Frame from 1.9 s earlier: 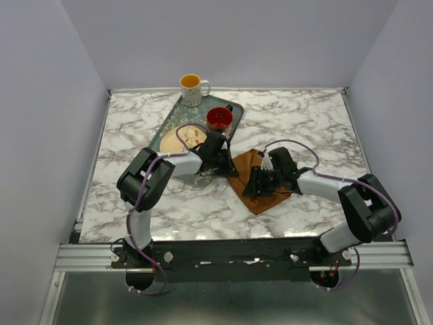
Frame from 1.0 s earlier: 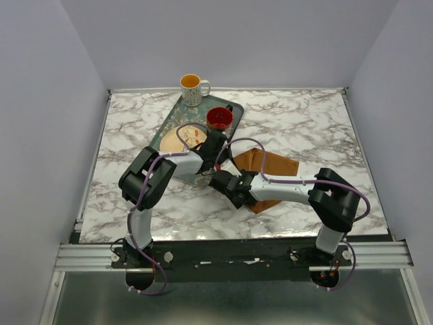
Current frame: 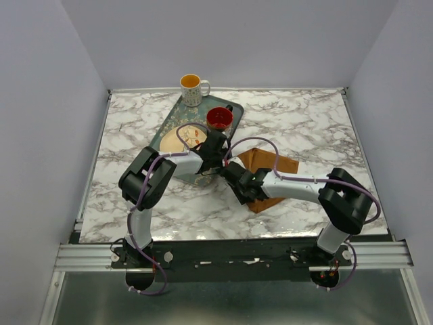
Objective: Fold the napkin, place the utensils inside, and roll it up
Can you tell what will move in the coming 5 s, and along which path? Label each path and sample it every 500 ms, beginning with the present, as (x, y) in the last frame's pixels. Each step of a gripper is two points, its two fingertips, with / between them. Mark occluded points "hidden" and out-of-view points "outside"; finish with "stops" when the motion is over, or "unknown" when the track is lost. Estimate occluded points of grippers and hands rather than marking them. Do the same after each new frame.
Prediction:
brown cloth napkin: (261, 177) (258, 179) (254, 181) (257, 187) (258, 189) (259, 189) (262, 190) stops
robot's left gripper: (238, 172)/(238, 172) (236, 171)/(236, 171) (224, 160)/(236, 158) (224, 182)/(236, 180) (225, 187)/(235, 181) (230, 184)/(235, 181) (233, 181)/(238, 178) stops
robot's right gripper: (243, 198)/(249, 194) (242, 195)/(242, 195) (236, 197)/(236, 197) (239, 204)/(239, 204) (241, 205)/(241, 205) (241, 205)/(241, 205) (242, 204)/(242, 204) (241, 200)/(250, 199) (240, 206)/(251, 201) (238, 199)/(247, 194) (239, 202)/(243, 200)

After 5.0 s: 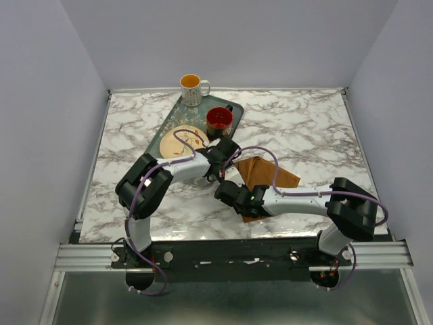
brown cloth napkin: (264, 188) (264, 188) (264, 188) (264, 188) (264, 188) (264, 188) (263, 188) (262, 190) (261, 192) (262, 195) (264, 197)
robot's left gripper: (232, 181)/(237, 178) (232, 182)/(238, 179) (232, 182)/(238, 179) (232, 182)/(238, 179) (232, 182)/(238, 179) (232, 182)/(238, 179) (232, 182)/(237, 179) (232, 182)/(238, 179) (225, 178)/(245, 173) (221, 184)/(238, 182) (230, 189)/(244, 185)
robot's right gripper: (239, 202)/(242, 200) (247, 204)/(252, 202) (245, 201)/(250, 198) (237, 202)/(244, 198) (238, 205)/(247, 200) (236, 204)/(242, 201) (239, 202)/(241, 201) (238, 202)/(240, 202) (240, 206)/(241, 206) (245, 208)/(246, 208) (247, 211)/(247, 211)

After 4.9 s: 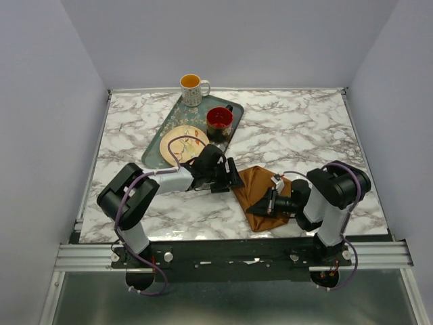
robot's left gripper: (230, 189)/(244, 185) (234, 188)/(245, 182) (239, 184)/(241, 184) (238, 183)/(239, 183) (237, 184)/(237, 184) (238, 186)/(238, 186) (238, 186)/(238, 186) (239, 186)/(240, 186) (229, 185)/(247, 175) (220, 173)/(237, 164) (227, 183)/(242, 177)
robot's right gripper: (247, 211)/(247, 211) (246, 210)/(246, 210) (245, 212)/(245, 212) (242, 197)/(246, 198) (237, 204)/(247, 201) (233, 205)/(245, 201) (239, 203)/(248, 200) (244, 202)/(244, 202) stops

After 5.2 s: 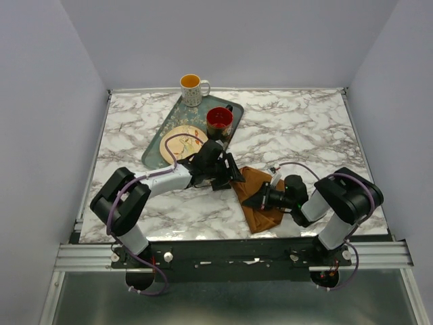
robot's left gripper: (231, 186)/(244, 180) (235, 181)/(243, 179) (225, 177)/(241, 176) (226, 192)/(241, 188) (232, 192)/(246, 185) (237, 190)/(245, 186) (233, 188)/(243, 185) (233, 188)/(242, 185) (241, 185)/(241, 185) (239, 189)/(239, 189) (235, 189)/(235, 189)
robot's right gripper: (243, 203)/(243, 203) (242, 204)/(242, 204) (241, 203)/(241, 203) (241, 205)/(241, 205) (241, 206)/(241, 206) (240, 205)/(240, 205) (240, 205)/(240, 205) (239, 204)/(239, 204) (239, 200)/(240, 200) (235, 203)/(243, 203) (234, 198)/(235, 198)

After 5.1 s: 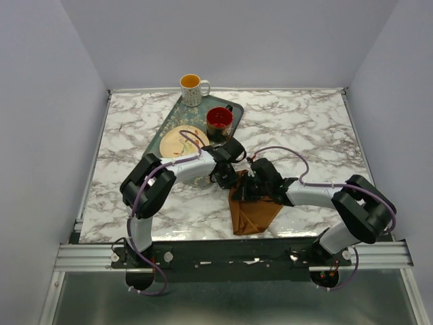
brown cloth napkin: (255, 202) (256, 198) (258, 203) (258, 204) (260, 204) (265, 204) (267, 202) (265, 196) (261, 189) (262, 196) (262, 197)
robot's left gripper: (234, 188)/(234, 188) (220, 175)/(240, 168) (220, 181)/(228, 182) (233, 187)/(234, 187) (238, 185)/(239, 185) (243, 183)/(244, 183) (246, 185)/(246, 185) (235, 173)/(247, 175) (224, 179)/(237, 181) (229, 184)/(238, 182) (236, 184)/(242, 182)
robot's right gripper: (234, 197)/(234, 197) (237, 195)/(237, 195) (238, 202)/(238, 202) (238, 204)/(238, 204) (238, 204)/(240, 204) (240, 201)/(244, 202) (247, 201)/(248, 201) (242, 191)/(242, 191) (242, 192)/(242, 192) (243, 200)/(243, 200) (242, 200)/(242, 200)

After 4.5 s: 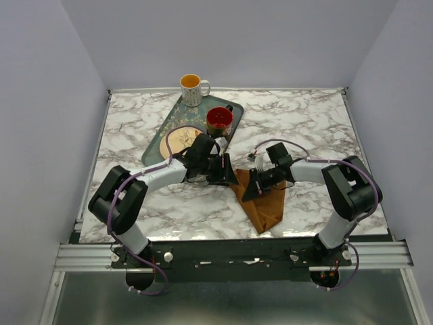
robot's left gripper: (229, 184)/(238, 182) (236, 184)/(242, 182) (239, 185)/(246, 183) (241, 184)/(247, 183) (241, 185)/(246, 183) (241, 185)/(246, 183) (241, 184)/(246, 183) (242, 184)/(247, 183) (242, 183)/(246, 182) stops
robot's right gripper: (243, 200)/(243, 200) (242, 200)/(242, 200) (242, 201)/(244, 201) (244, 198)/(250, 198) (253, 193)/(262, 191) (245, 205)/(251, 201) (247, 205)/(250, 203) (247, 208)/(253, 202) (248, 207)/(256, 199) (248, 206)/(254, 201) (248, 204)/(249, 203)

